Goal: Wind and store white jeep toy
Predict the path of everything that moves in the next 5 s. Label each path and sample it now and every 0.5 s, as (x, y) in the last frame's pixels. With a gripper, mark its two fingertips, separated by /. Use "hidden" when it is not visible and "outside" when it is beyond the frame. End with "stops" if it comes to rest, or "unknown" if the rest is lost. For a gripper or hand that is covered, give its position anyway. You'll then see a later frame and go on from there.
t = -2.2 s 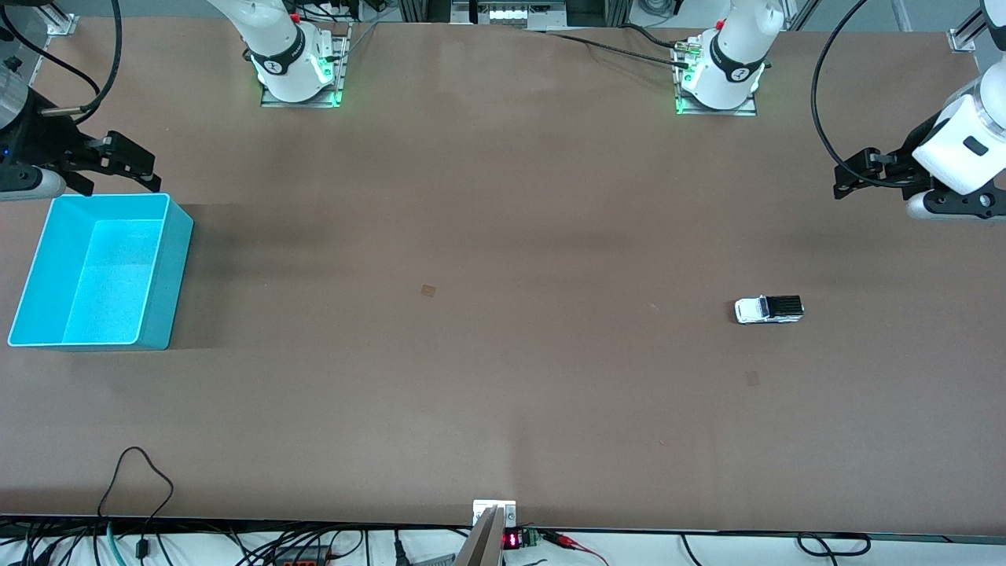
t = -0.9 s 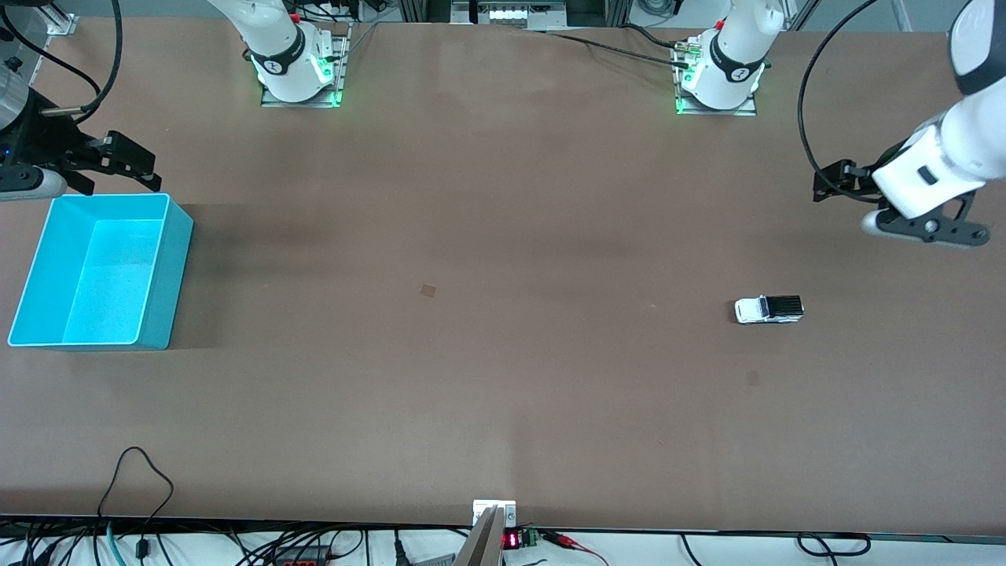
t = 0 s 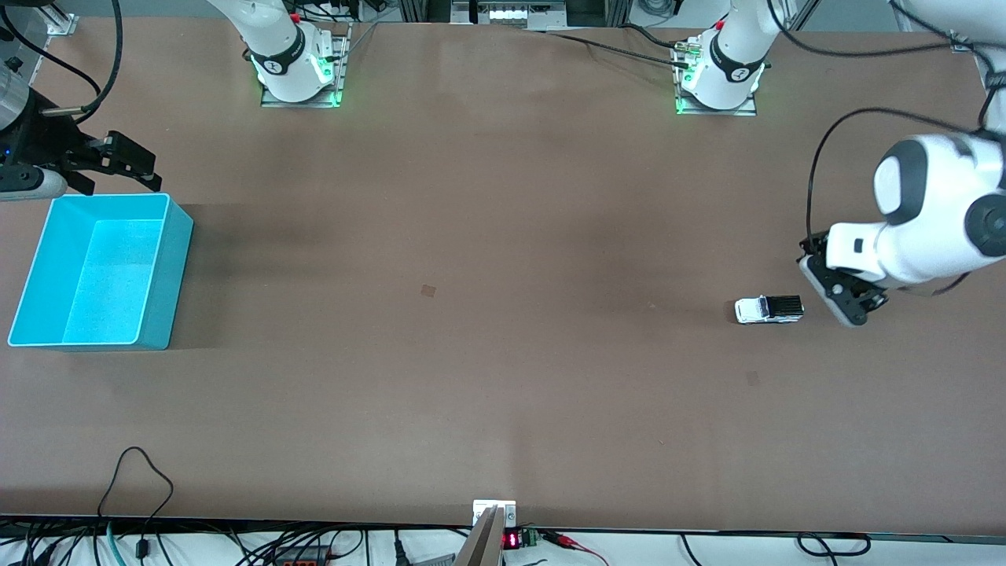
white jeep toy: (769, 310) (769, 310) (769, 310) (769, 310) (769, 310) (775, 309) (793, 308) (821, 309) (848, 310) (850, 308) (842, 307)
robot's left gripper: (802, 260)/(833, 298) (793, 290)/(807, 332) (778, 289)/(786, 329) (768, 295)/(773, 324) (769, 299)/(771, 320) (769, 298)/(771, 319) (801, 298)/(802, 319) (836, 299)/(838, 320) (853, 300)/(856, 321) (847, 292)/(850, 320) (856, 278)/(857, 318)

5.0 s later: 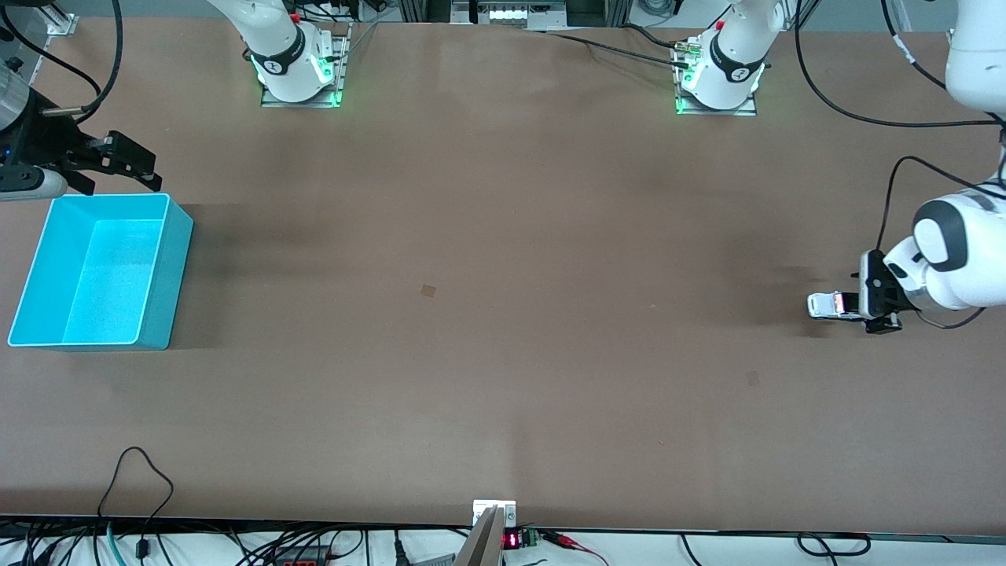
white jeep toy: (843, 307) (789, 303) (726, 299) (643, 295) (553, 289) (467, 284) (399, 279) (364, 277) (354, 277) stops
robot's left gripper: (856, 278)/(856, 318) (861, 273)/(863, 319) (820, 247)/(842, 293) (798, 222)/(854, 251) (824, 215)/(890, 223) (828, 192)/(896, 201) (821, 183)/(886, 192) (831, 188)/(898, 195) (815, 197)/(882, 205) stops
robot's right gripper: (96, 190)/(156, 186) (96, 190)/(157, 186) (97, 190)/(157, 186) (98, 189)/(159, 186) (105, 188)/(166, 186) (103, 188)/(165, 186) (106, 186)/(167, 184) (125, 202)/(183, 196) (202, 238)/(244, 204) (303, 273)/(325, 231) (346, 289)/(358, 249)

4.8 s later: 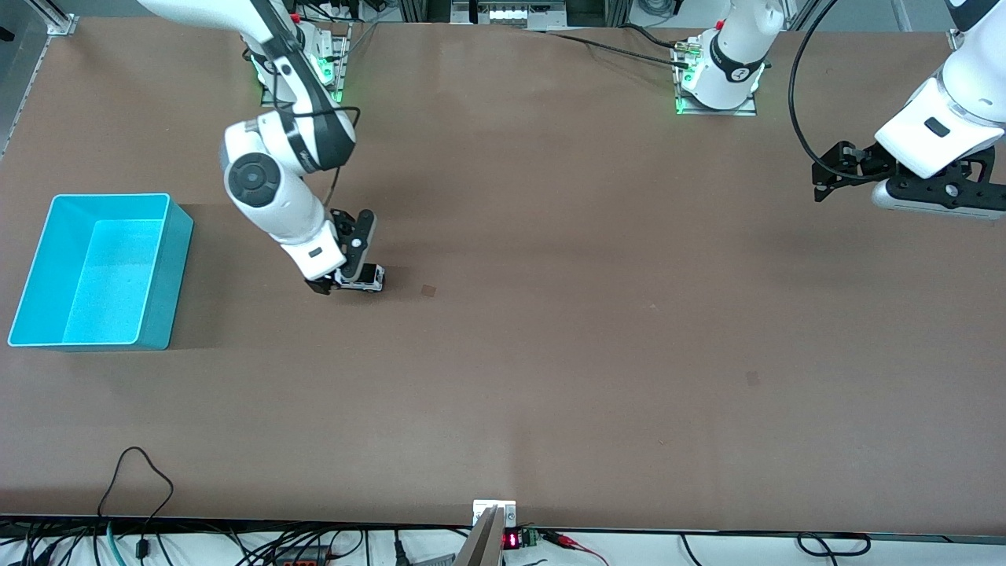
white jeep toy: (354, 277) (354, 277) (310, 278) (266, 280) (222, 281) (159, 267) (96, 251) (111, 247) (126, 246) stops
robot's right gripper: (336, 286)/(351, 245) (351, 294)/(363, 256) (355, 287)/(362, 265) (333, 291)/(341, 270) (217, 293)/(236, 274) (128, 272)/(154, 263) (79, 256)/(106, 255) (104, 253)/(127, 252) (113, 250)/(137, 250) (85, 257)/(132, 255) (94, 258)/(145, 250)

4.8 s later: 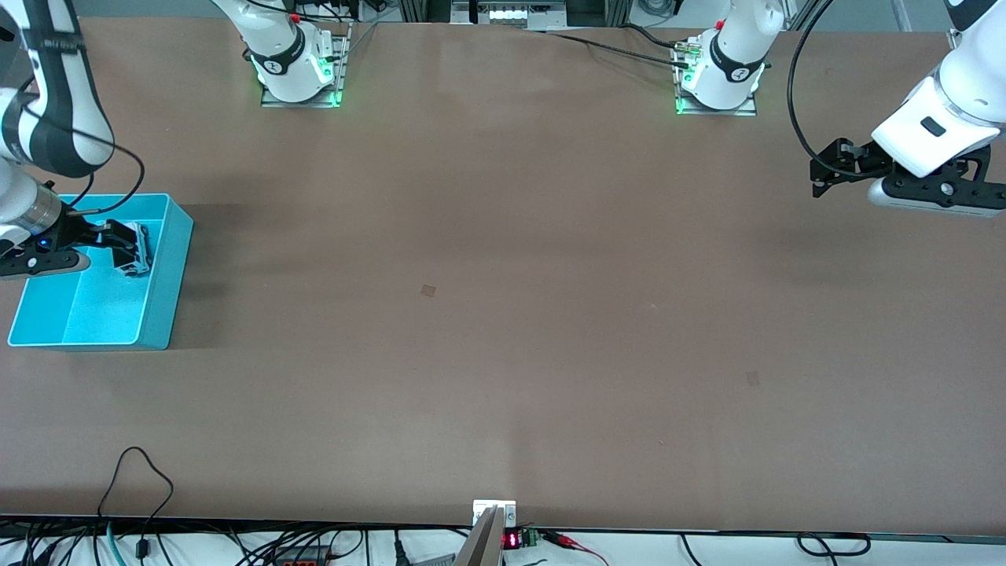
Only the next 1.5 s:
robot's right gripper: (83, 259)/(133, 253) (97, 259)/(148, 250) (113, 236)/(167, 233) (103, 224)/(162, 220)

